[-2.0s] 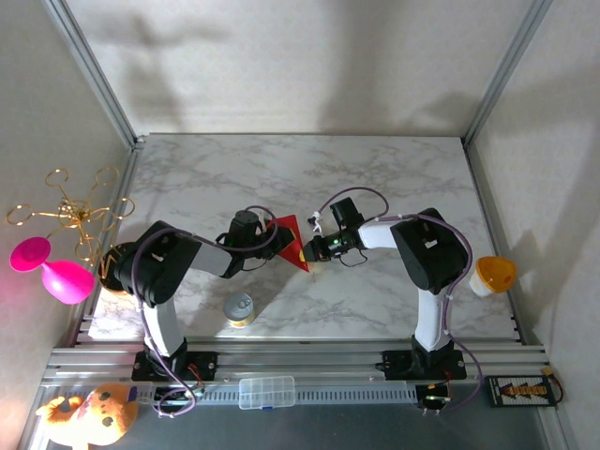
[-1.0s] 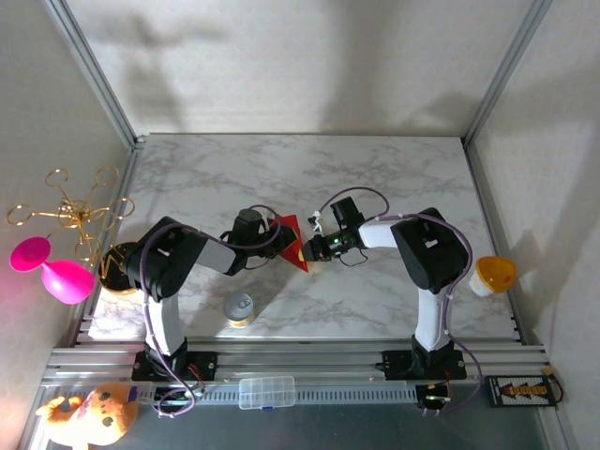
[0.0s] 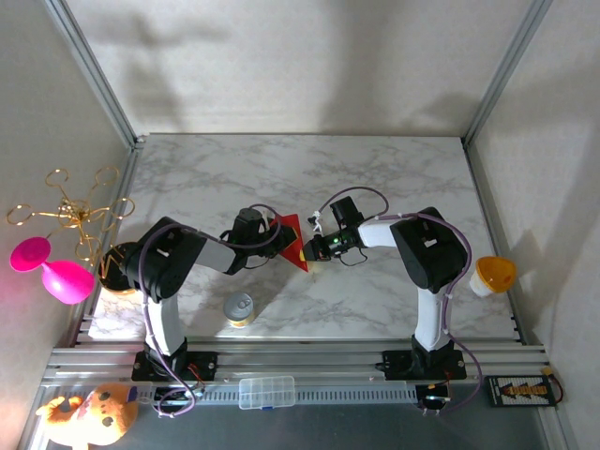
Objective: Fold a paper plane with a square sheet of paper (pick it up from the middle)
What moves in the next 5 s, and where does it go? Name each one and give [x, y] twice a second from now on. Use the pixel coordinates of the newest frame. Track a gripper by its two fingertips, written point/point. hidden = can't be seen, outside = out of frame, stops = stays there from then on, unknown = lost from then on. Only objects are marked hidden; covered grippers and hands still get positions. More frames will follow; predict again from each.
robot's left gripper: [296, 238]/[298, 236] [296, 239]/[297, 238] [296, 240]/[297, 238] [294, 236]/[297, 234] [283, 241]/[286, 239] [284, 244]/[289, 240] [286, 241]/[291, 237] stops
robot's right gripper: [302, 259]/[302, 259] [301, 259]/[303, 259] [301, 259]/[303, 259] [303, 259]/[303, 259] [303, 260]/[304, 260] [307, 257]/[308, 256] [308, 256]/[309, 255] [308, 255]/[310, 254] [310, 252]/[315, 249] [308, 244]/[316, 241] [306, 251]/[315, 246]

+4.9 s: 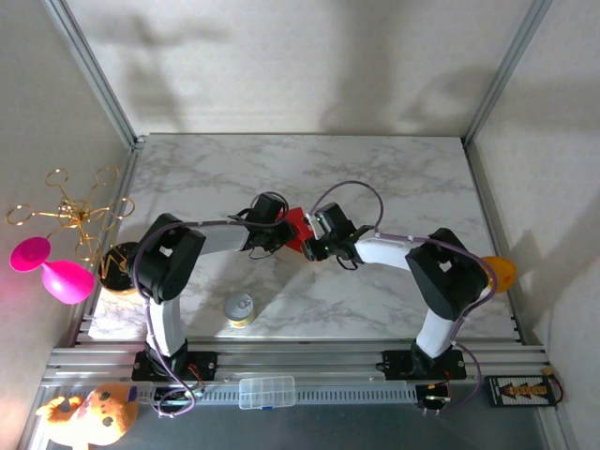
red folded paper: [294, 232] [294, 232] [294, 232] [294, 232] [289, 239] [286, 243] stops
robot's left gripper: [288, 240]/[293, 236] [288, 240]/[293, 237] [288, 240]/[293, 237] [288, 240]/[292, 237] [274, 247]/[279, 244] [280, 244]/[284, 241] [284, 249]/[288, 245] [282, 253]/[287, 248] [282, 252]/[287, 248] [290, 236]/[294, 232] [295, 241]/[297, 238]
robot's right gripper: [306, 249]/[316, 244] [307, 247]/[311, 245] [306, 247]/[311, 244] [307, 247]/[307, 247] [303, 255]/[303, 254] [301, 258]/[301, 258] stops

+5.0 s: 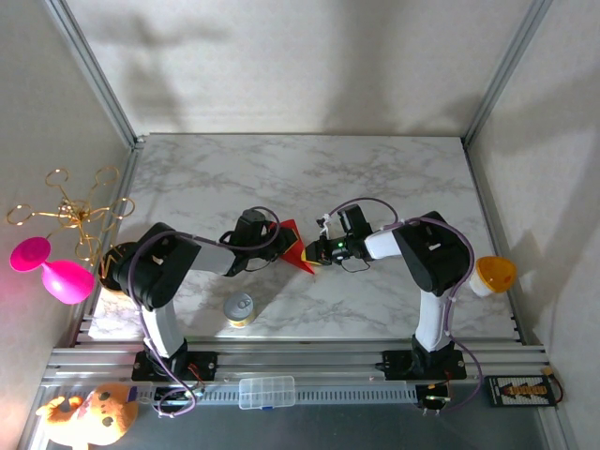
robot's right gripper: [303, 259]/[303, 259] [302, 259]/[303, 260] [301, 258]/[303, 259] [301, 257]/[305, 259] [306, 245]/[312, 247] [300, 259]/[301, 259] [303, 261]/[304, 261] [303, 263]/[305, 263] [304, 262]/[306, 262] [306, 267]/[307, 267] [307, 267]/[308, 267]

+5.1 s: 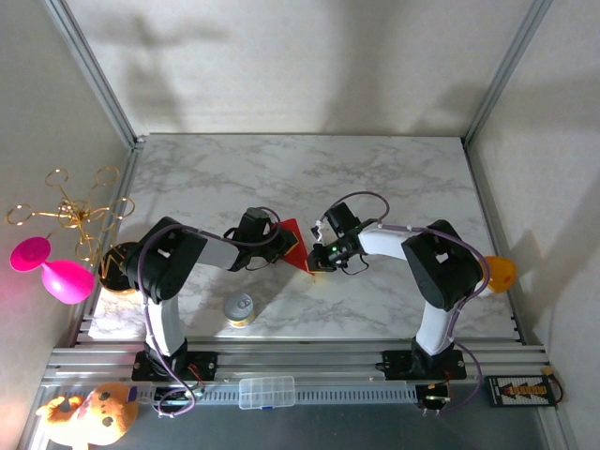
robot's left gripper: [295, 245]/[297, 243] [295, 245]/[297, 243] [295, 245]/[297, 243] [294, 244]/[297, 241] [290, 231]/[294, 229] [288, 236]/[291, 235] [271, 227]/[274, 225] [249, 210]/[252, 208] [280, 234]/[283, 232] stops

